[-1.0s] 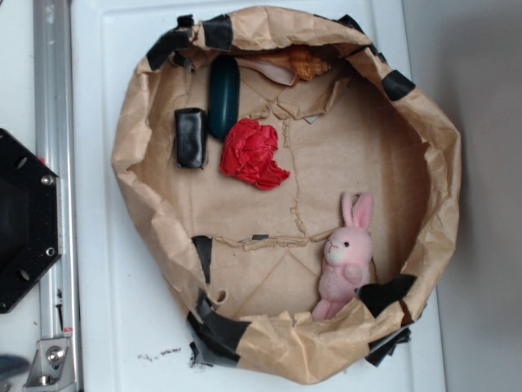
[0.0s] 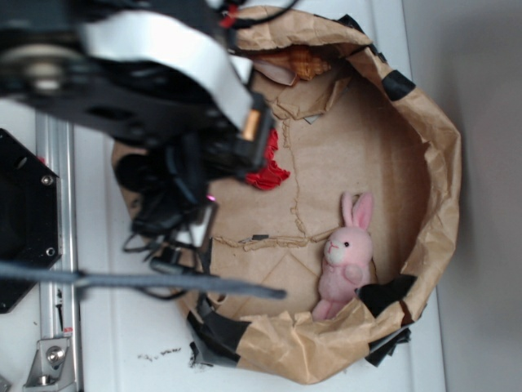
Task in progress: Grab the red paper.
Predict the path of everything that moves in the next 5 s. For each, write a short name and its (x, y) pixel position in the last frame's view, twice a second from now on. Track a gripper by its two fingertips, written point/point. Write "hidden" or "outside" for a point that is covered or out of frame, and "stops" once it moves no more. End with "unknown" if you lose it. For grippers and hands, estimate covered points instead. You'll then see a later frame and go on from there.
black robot gripper: (192, 61)/(175, 147) (251, 91)/(239, 163) (261, 94)/(249, 163) (263, 98)/(251, 165) (253, 118)/(243, 176) (263, 135)/(256, 174) (334, 155)/(322, 225) (302, 102)/(281, 175) (281, 102)/(257, 171) (268, 119)/(248, 182) (263, 135)/(251, 171)

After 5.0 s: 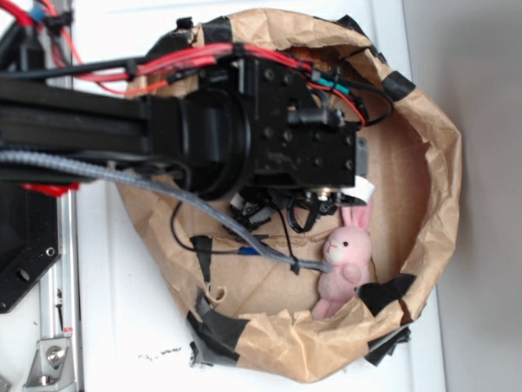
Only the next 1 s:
black robot gripper: (263, 135)/(251, 171) (274, 153)/(263, 192) (285, 172)/(274, 212)

